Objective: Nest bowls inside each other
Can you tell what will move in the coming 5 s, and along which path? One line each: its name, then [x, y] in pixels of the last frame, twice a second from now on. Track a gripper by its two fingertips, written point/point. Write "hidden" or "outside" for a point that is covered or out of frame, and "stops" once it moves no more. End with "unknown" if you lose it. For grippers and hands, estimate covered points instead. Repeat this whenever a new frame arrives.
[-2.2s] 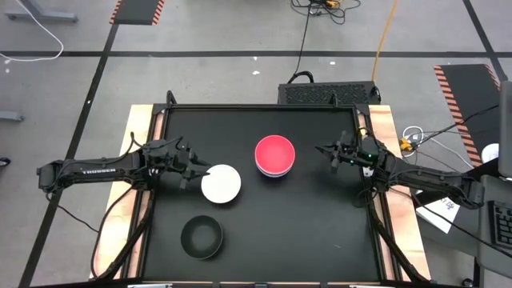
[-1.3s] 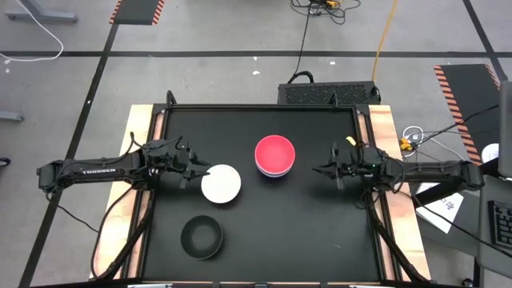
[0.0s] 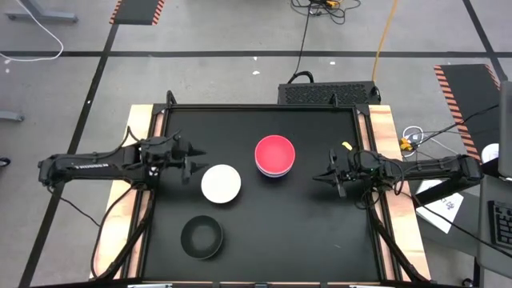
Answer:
left gripper: [206, 153]/[208, 165] [207, 157]/[213, 169] [210, 162]/[216, 173] [210, 164]/[216, 175] [210, 165]/[215, 176] [210, 165]/[215, 176] [211, 168]/[214, 173] [214, 167]/[216, 170] [216, 164]/[218, 167] stops

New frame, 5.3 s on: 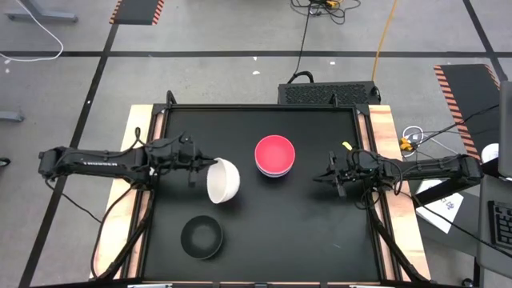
white bowl: [223, 181] [223, 179] [221, 176] [220, 171] [234, 160] [253, 149] [270, 142] [273, 149] [268, 153] [261, 155] [260, 156]
nested red and blue-white bowls: [274, 156] [274, 156] [274, 156] [274, 156] [274, 156] [274, 156] [274, 156] [274, 156] [269, 157] [262, 159] [260, 159]
left gripper: [217, 160]/[218, 162] [217, 158]/[218, 161] [213, 155]/[214, 158] [213, 151]/[213, 153] [228, 139]/[228, 141] [250, 130]/[250, 132] [271, 124]/[269, 126] [273, 131]/[272, 133] [268, 134]/[267, 137] [262, 137]/[261, 140] [263, 137]/[261, 141]

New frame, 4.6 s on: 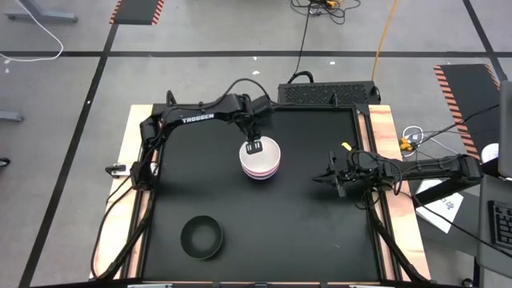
left gripper: [261, 138]/[260, 141] [263, 136]/[261, 141] [265, 135]/[262, 142] [261, 128]/[257, 137] [249, 114]/[244, 125] [223, 127]/[222, 138] [202, 139]/[203, 149] [201, 148]/[202, 156] [204, 157]/[204, 165] [204, 172]/[202, 180] [203, 188]/[198, 196]

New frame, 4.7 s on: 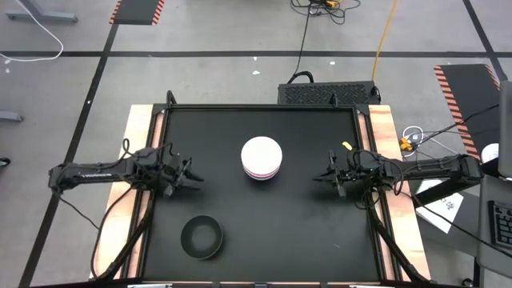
black bowl: [202, 237] [202, 237] [202, 237] [202, 237] [202, 237] [202, 237] [202, 237] [202, 231] [207, 219] [206, 198] [206, 194]
left gripper: [204, 180]/[201, 189] [202, 194]/[196, 202] [201, 203]/[194, 212] [199, 209]/[192, 219] [197, 212]/[190, 222] [196, 214]/[192, 223] [194, 218]/[193, 221] [196, 213]/[194, 215] [199, 198]/[198, 201] [198, 175]/[196, 178] [198, 172]/[197, 174]

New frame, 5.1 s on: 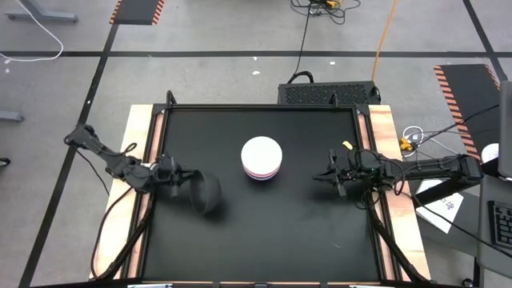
black bowl: [206, 193] [209, 189] [214, 176] [231, 164] [246, 142] [254, 134] [259, 139] [262, 146] [258, 148] [260, 149] [259, 156]
left gripper: [198, 171]/[198, 174] [200, 168]/[199, 170] [206, 155]/[206, 158] [226, 143]/[226, 146] [245, 122]/[244, 124] [253, 115]/[251, 118] [258, 122]/[257, 124] [261, 128]/[259, 130] [257, 129]/[255, 132] [258, 130]/[256, 133] [260, 138]/[258, 140]

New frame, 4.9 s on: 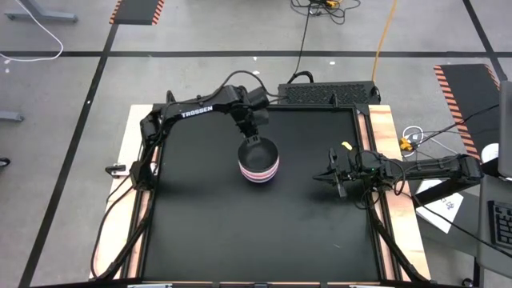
white bowl: [258, 158] [262, 162] [265, 164] [266, 169] stops
black bowl: [258, 155] [262, 158] [264, 161] [266, 166] stops
nested red and blue-white bowls: [258, 162] [262, 166] [265, 168] [266, 173] stops
left gripper: [259, 137]/[258, 139] [262, 141]/[261, 143] [265, 142]/[263, 145] [266, 146]/[264, 149] [267, 148]/[266, 150] [268, 149]/[266, 152] [270, 147]/[265, 155] [254, 138]/[250, 148] [234, 134]/[230, 137] [221, 141]/[219, 144] [211, 146]/[211, 148]

